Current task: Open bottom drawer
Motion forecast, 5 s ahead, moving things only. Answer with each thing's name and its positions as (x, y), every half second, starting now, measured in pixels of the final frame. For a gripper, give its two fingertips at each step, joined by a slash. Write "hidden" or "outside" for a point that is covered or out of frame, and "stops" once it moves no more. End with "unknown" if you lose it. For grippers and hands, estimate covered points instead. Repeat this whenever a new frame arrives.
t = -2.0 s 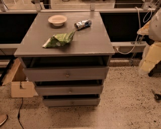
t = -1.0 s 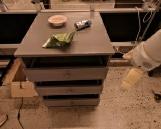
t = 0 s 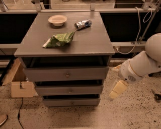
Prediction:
robot gripper with yellow fingers: (112, 69)/(110, 100) (105, 83)/(104, 111) (99, 94)/(98, 120) (93, 102)/(93, 125) (92, 103)/(91, 124) (89, 101)/(89, 121) (87, 98)/(88, 118) (87, 98)/(88, 117) (88, 98)/(89, 116) (89, 98)/(91, 116) (91, 96)/(92, 115)

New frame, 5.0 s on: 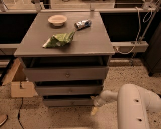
grey wooden drawer: (71, 101) (71, 101) (71, 101) (71, 102) (71, 104) (71, 106) stops
robot gripper with yellow fingers: (91, 96)/(92, 115) (91, 96)/(92, 113) (90, 95)/(90, 113) (89, 98)/(89, 111) (88, 101)/(87, 109) (87, 104)/(87, 111) (88, 106)/(88, 112) (87, 106)/(87, 113) (86, 105)/(87, 116) (85, 105)/(87, 120) (84, 106)/(87, 123)

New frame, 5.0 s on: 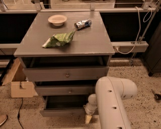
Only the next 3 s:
grey wooden drawer: (71, 106) (71, 109) (71, 111) stops
robot gripper with yellow fingers: (84, 106)/(87, 123) (84, 111)/(86, 125) (84, 117)/(85, 126) (84, 120)/(85, 127) (84, 119)/(85, 126) (84, 116)/(86, 126) (84, 107)/(90, 128)

